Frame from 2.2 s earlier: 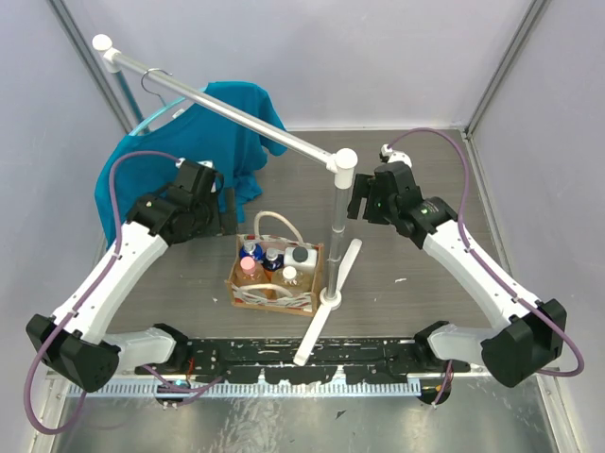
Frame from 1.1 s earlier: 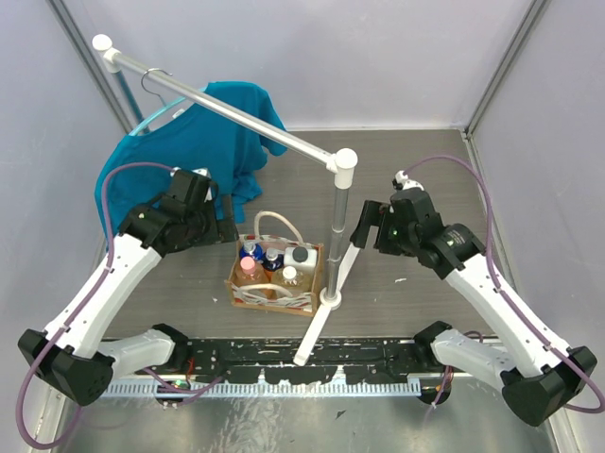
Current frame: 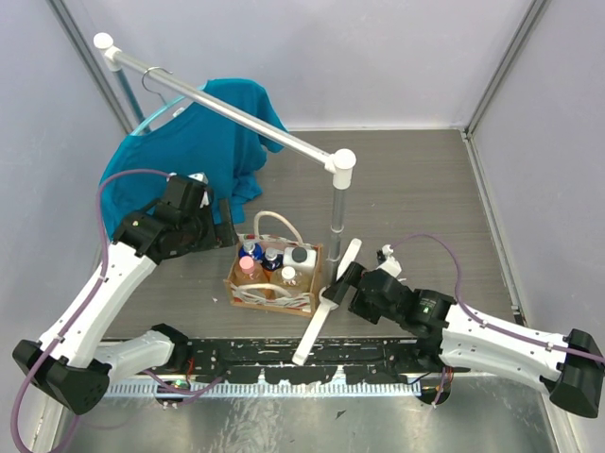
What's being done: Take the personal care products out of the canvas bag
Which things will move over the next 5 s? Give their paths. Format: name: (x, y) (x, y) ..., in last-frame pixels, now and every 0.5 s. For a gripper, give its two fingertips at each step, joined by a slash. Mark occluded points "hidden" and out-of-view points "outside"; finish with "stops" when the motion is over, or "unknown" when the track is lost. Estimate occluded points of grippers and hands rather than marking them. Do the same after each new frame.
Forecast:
white clothes rack: (232, 188) (232, 177) (233, 157) (227, 131) (237, 118) (227, 119) stops
teal T-shirt on a hanger: (192, 158) (193, 155) (190, 151) (184, 143) (201, 143) (197, 143) stops
robot's left gripper: (204, 245)/(236, 239) (204, 249)/(236, 243) (200, 250)/(233, 243) (198, 252)/(231, 245) (197, 252)/(230, 246) (196, 253)/(229, 246) (201, 251)/(233, 245) (219, 244)/(247, 238) (222, 249)/(249, 243) stops
robot's right gripper: (324, 293)/(349, 307) (322, 262)/(347, 277) (326, 230)/(353, 246) (311, 180)/(338, 192) (324, 143)/(352, 154) (312, 155)/(341, 158) (275, 190)/(311, 180) (281, 256)/(315, 241) (292, 262)/(314, 252) stops

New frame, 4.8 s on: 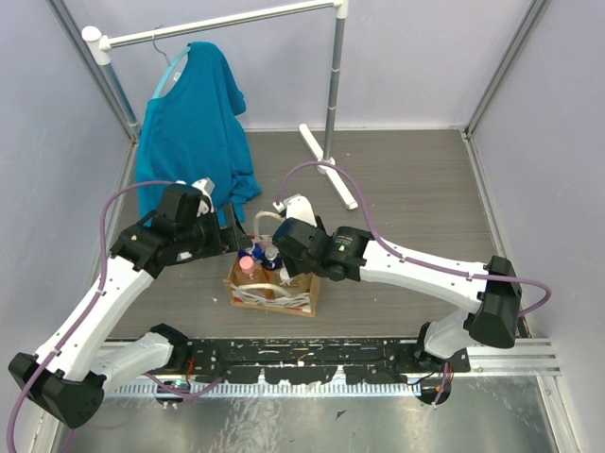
white bottle with dark cap: hidden hidden hidden hidden (300, 251) (311, 233) (307, 245) (306, 245) (306, 245) (306, 245) (312, 235)
robot's right gripper: (291, 261)/(314, 250) (288, 257)/(310, 247) (285, 255)/(304, 246) (290, 254)/(302, 248) (290, 241)/(304, 234) (315, 196)/(331, 192) (360, 187)/(370, 187) (310, 233)/(340, 224) (301, 237)/(329, 226) (304, 241)/(322, 233) (312, 236)/(327, 228)

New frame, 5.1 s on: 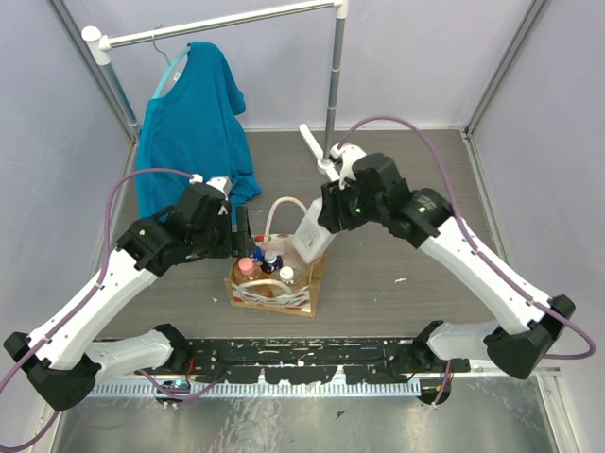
white bottle with dark cap: (315, 231) (363, 217) (390, 227) stops
peach bottle with pink cap: (252, 279) (252, 279) (252, 279) (252, 279) (247, 270) (236, 254) (210, 246) (206, 276) (210, 282) stops
clear yellowish bottle with white cap: (289, 283) (289, 283) (289, 283) (289, 283) (289, 283) (289, 283) hidden hidden hidden hidden (289, 268)
robot's left gripper: (227, 247)/(255, 246) (229, 248)/(257, 249) (236, 253)/(261, 256) (233, 263)/(255, 266) (243, 261)/(251, 263) (221, 225)/(231, 225) (186, 220)/(196, 220) (194, 249)/(204, 249) (202, 259)/(212, 260) (197, 257)/(207, 257) (191, 257)/(217, 255)
robot's right gripper: (321, 219)/(338, 211) (361, 204)/(381, 202) (387, 213)/(406, 215) (380, 207)/(411, 211) (299, 245)/(316, 238) (286, 288)/(307, 270) (278, 289)/(296, 267) (280, 286)/(296, 262) (278, 292)/(289, 270) (279, 293)/(289, 272) (275, 265)/(289, 245)

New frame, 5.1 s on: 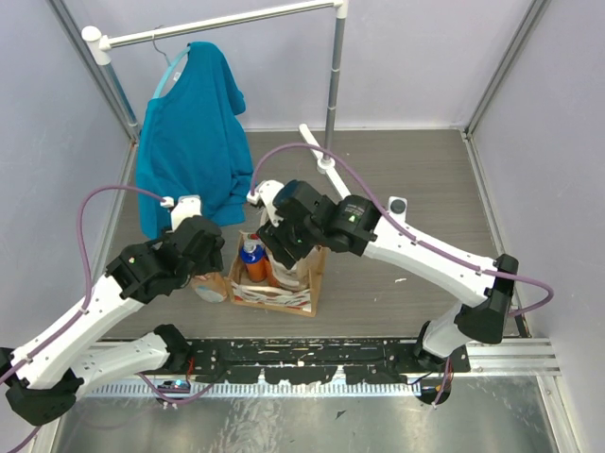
clear yellowish bottle with white cap: (289, 268) (319, 223) (342, 217) (356, 234) (356, 232) hidden (356, 232) (356, 232) (356, 232) (356, 232) hidden
orange pump bottle with navy top: (273, 266) (276, 272) (278, 273) (277, 270) (277, 270) (279, 269) (280, 268) (280, 267) (283, 257) (299, 234) hidden
robot's left gripper: (191, 256)/(217, 254) (180, 254)/(217, 250) (207, 224)/(244, 222) (243, 240)/(277, 246) (252, 243)/(269, 245) (258, 243)/(258, 243) (248, 230)/(248, 230) (244, 237)/(252, 238) (241, 253)/(252, 253) (242, 259)/(267, 259) (246, 261)/(275, 262)
robot's right gripper: (277, 256)/(292, 238) (306, 192)/(329, 183) (343, 204)/(366, 200) (348, 222)/(369, 220) (346, 218)/(371, 216) (320, 220)/(356, 211) (281, 252)/(311, 235) (270, 276)/(296, 257) (273, 272)/(289, 258) (288, 225)/(310, 212) (324, 240)/(348, 230)

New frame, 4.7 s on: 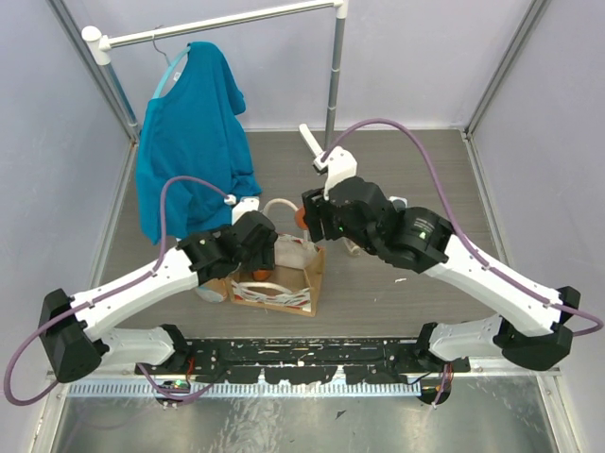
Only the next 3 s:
canvas bag: (277, 269) (278, 268) (278, 266) (278, 265) (278, 265) (284, 271) (293, 275)
orange pump bottle with blue top: (260, 261) (263, 261) (264, 244) (246, 206) (234, 214) (236, 233) (239, 243)
orange pump bottle with navy top: (311, 218) hidden (365, 263) stops
robot's left gripper: (245, 258)/(272, 258) (251, 258)/(271, 259) (248, 243)/(269, 245) (227, 198)/(251, 198) (211, 204)/(233, 203) (221, 234)/(241, 233) (219, 237)/(251, 234)
robot's right gripper: (305, 218)/(329, 206) (333, 252)/(357, 243) (355, 260)/(378, 257) (355, 267)/(377, 265) (349, 265)/(384, 263) (346, 231)/(383, 231) (335, 200)/(374, 197)

